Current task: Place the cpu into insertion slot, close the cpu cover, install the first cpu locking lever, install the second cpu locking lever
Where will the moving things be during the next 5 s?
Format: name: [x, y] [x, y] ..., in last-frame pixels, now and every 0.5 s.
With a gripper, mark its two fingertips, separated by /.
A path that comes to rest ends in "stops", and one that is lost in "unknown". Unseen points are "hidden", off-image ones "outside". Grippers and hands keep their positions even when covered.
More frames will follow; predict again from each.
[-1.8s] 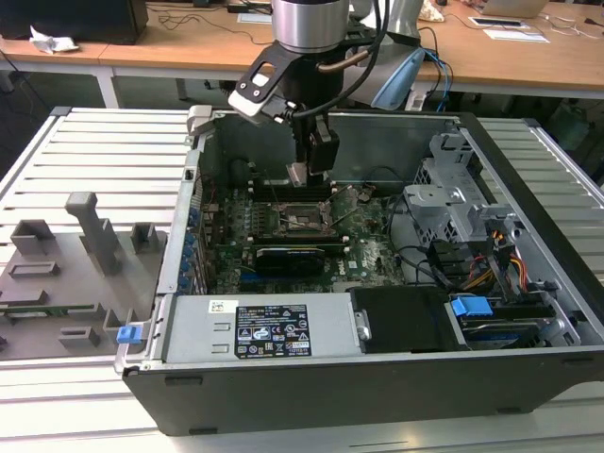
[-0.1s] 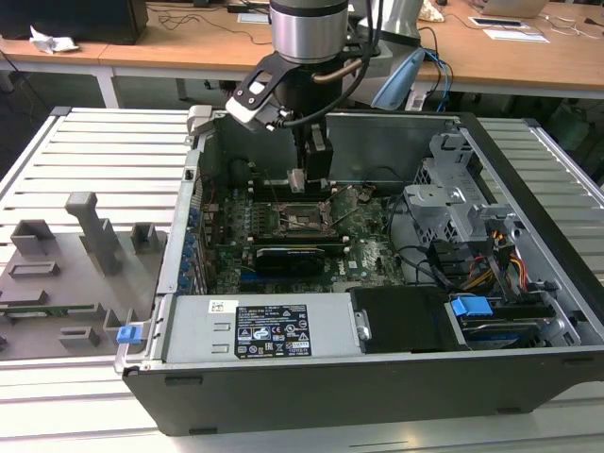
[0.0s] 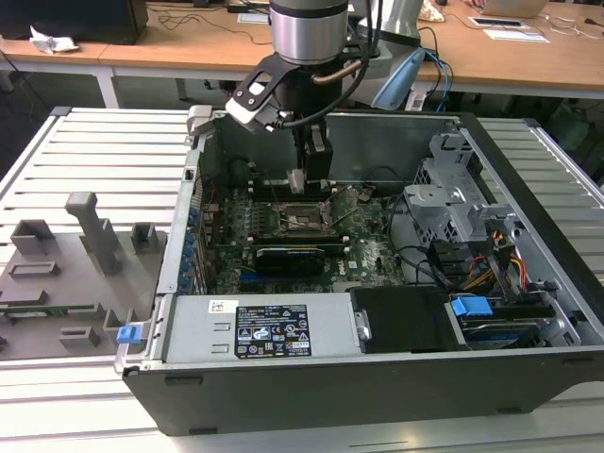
square silver CPU: [305, 180] [304, 183] [304, 185] [304, 187] [303, 189] [303, 191] [303, 193] [303, 195] [303, 199] [303, 202] [302, 204]
gripper: [312, 193]/[305, 173] [311, 196]/[305, 175] [310, 198]/[304, 178] [310, 200]/[304, 180] [310, 202]/[304, 182] [310, 204]/[304, 183] [309, 206]/[304, 185] [309, 208]/[303, 187] [309, 211]/[303, 191] [308, 216]/[303, 195] [308, 218]/[303, 197]

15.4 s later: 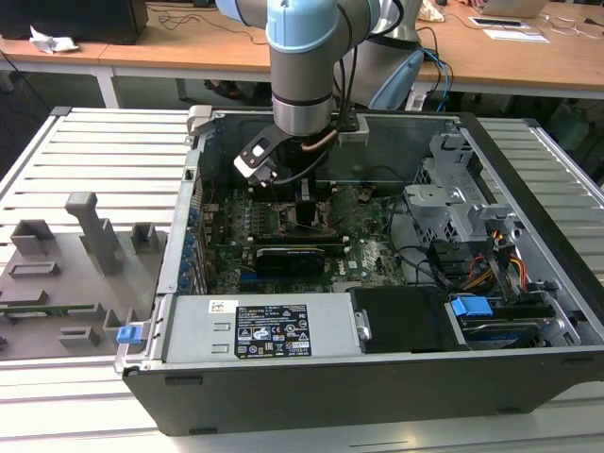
gripper: [304, 230]/[302, 208] [304, 229]/[302, 207] [304, 229]/[302, 207] [304, 230]/[302, 208] [304, 229]/[303, 210] [304, 229]/[303, 210] [304, 230]/[302, 206] [304, 225]/[302, 201] [304, 221]/[303, 205] [304, 214]/[303, 211] [304, 212]/[304, 212]

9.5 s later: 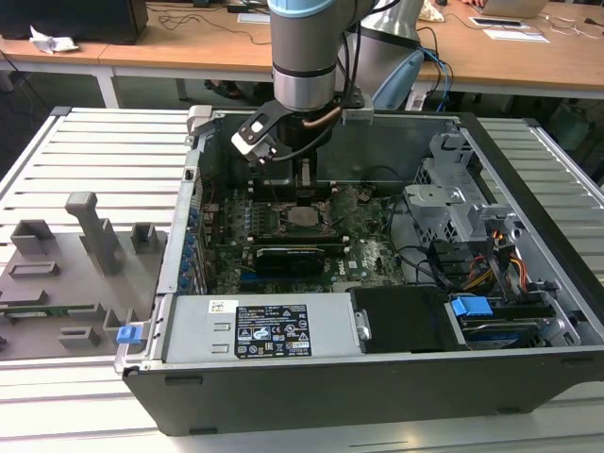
gripper: [304, 205]/[304, 205] [304, 205]/[304, 205] [304, 204]/[304, 203] [304, 202]/[304, 202] [305, 198]/[305, 198] [306, 191]/[306, 190] [318, 189]/[318, 189] [325, 189]/[325, 189] [331, 189]/[331, 189] [335, 188]/[335, 188] [350, 187]/[350, 187]

